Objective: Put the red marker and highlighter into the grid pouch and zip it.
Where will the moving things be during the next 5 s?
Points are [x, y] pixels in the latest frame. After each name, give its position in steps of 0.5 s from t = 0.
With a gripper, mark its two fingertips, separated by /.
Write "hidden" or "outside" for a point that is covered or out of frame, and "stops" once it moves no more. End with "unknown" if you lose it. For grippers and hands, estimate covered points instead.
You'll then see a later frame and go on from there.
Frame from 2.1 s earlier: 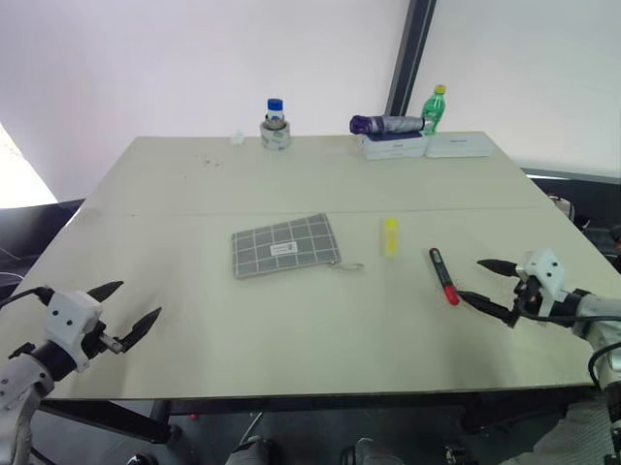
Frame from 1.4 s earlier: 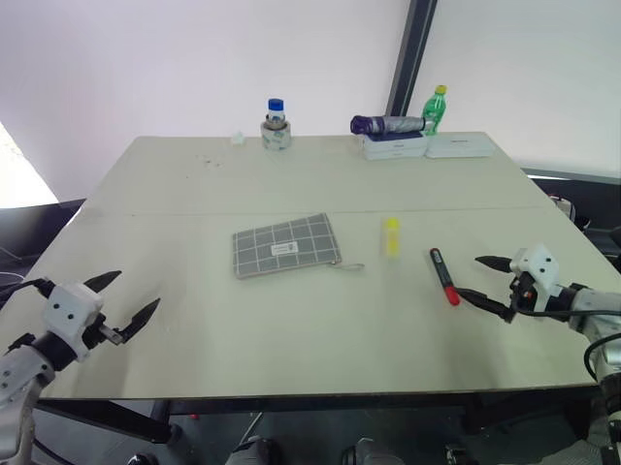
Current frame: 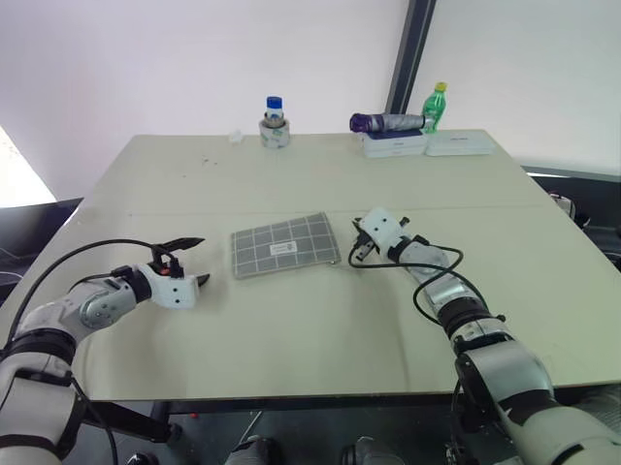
grey grid pouch: [285, 246] [285, 246] [284, 245] [281, 245] [280, 250] [283, 244] [282, 238] [285, 243] [298, 249] [305, 252] [300, 248]
left gripper: [205, 239]/[210, 275] [230, 233]/[233, 267] [244, 237]/[242, 267] [248, 256]/[245, 266] [244, 259]/[242, 270] [243, 248]/[242, 258] [243, 244]/[241, 254] [249, 249]/[248, 258] [263, 256]/[263, 266] [271, 259]/[271, 270] [266, 255]/[265, 265]
right gripper: [367, 221]/[352, 224] [361, 238]/[339, 255] [357, 239]/[335, 254] [353, 234]/[331, 252] [345, 233]/[324, 260] [343, 251]/[324, 277] [331, 251]/[311, 265] [312, 260]/[307, 265] [288, 267]/[284, 273] [274, 270]/[270, 283] [293, 258]/[284, 294]

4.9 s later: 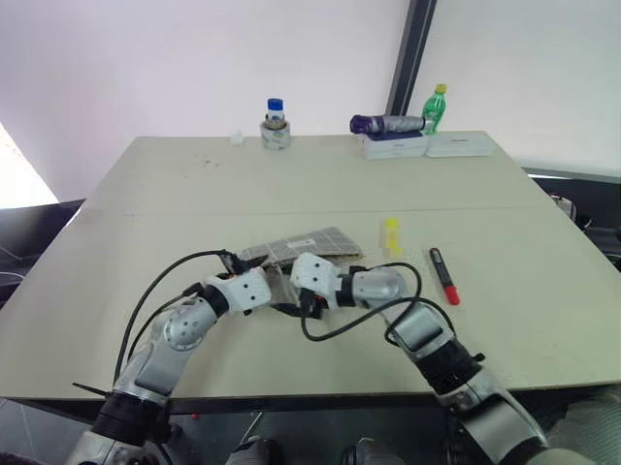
grey grid pouch: [303, 249] [288, 245] [284, 246] [287, 246] [286, 246] [285, 246] [292, 247] [303, 253] [315, 263] [316, 265] [311, 260]
yellow highlighter: [391, 237] [391, 237] [391, 237] [391, 237] [387, 236] [374, 239] [342, 267] [333, 269] [318, 276] [316, 272] [319, 264]
left gripper: [269, 255]/[268, 265] [256, 254]/[255, 264] [251, 256]/[251, 265] [252, 255]/[252, 265] [252, 255]/[251, 266] [251, 255]/[251, 266] [258, 255]/[257, 267] [269, 262]/[267, 272] [282, 271]/[278, 283] [280, 272]/[277, 284] [274, 263]/[272, 274]
right gripper: [277, 266]/[269, 305] [359, 227]/[343, 252] [428, 254]/[393, 263] [406, 242]/[378, 246] [398, 243]/[382, 247] [386, 246]/[376, 252] [360, 269]/[350, 282] [345, 266]/[338, 281] [326, 270]/[321, 288] [335, 268]/[335, 305] [422, 253]/[392, 273]

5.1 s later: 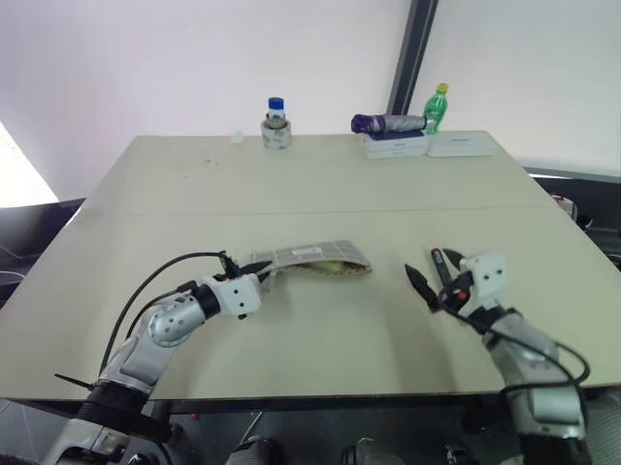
grey grid pouch: [310, 259] [313, 260] [311, 260] [310, 259] [313, 259] [318, 263] [323, 266] [330, 270] [337, 274] [340, 277] [330, 275]
black marker with red cap: [443, 276] [443, 276] [440, 276] [342, 279] [343, 282] [330, 275] [319, 272] hidden hidden hidden hidden
left gripper: [273, 261]/[271, 271] [276, 262]/[273, 272] [274, 264]/[271, 275] [273, 263]/[270, 274] [277, 261]/[274, 272] [284, 267]/[280, 278] [289, 268]/[285, 280] [296, 271]/[291, 283] [302, 274]/[297, 286] [303, 276]/[298, 288] [291, 278]/[287, 291]
right gripper: [442, 249]/[405, 264] [470, 277]/[426, 286] [449, 282]/[438, 286] [356, 284]/[349, 294] [355, 282]/[349, 293] [339, 270]/[334, 283] [321, 267]/[317, 286] [313, 277]/[304, 297] [305, 287]/[290, 308] [301, 297]/[296, 306] [349, 303]/[345, 309]

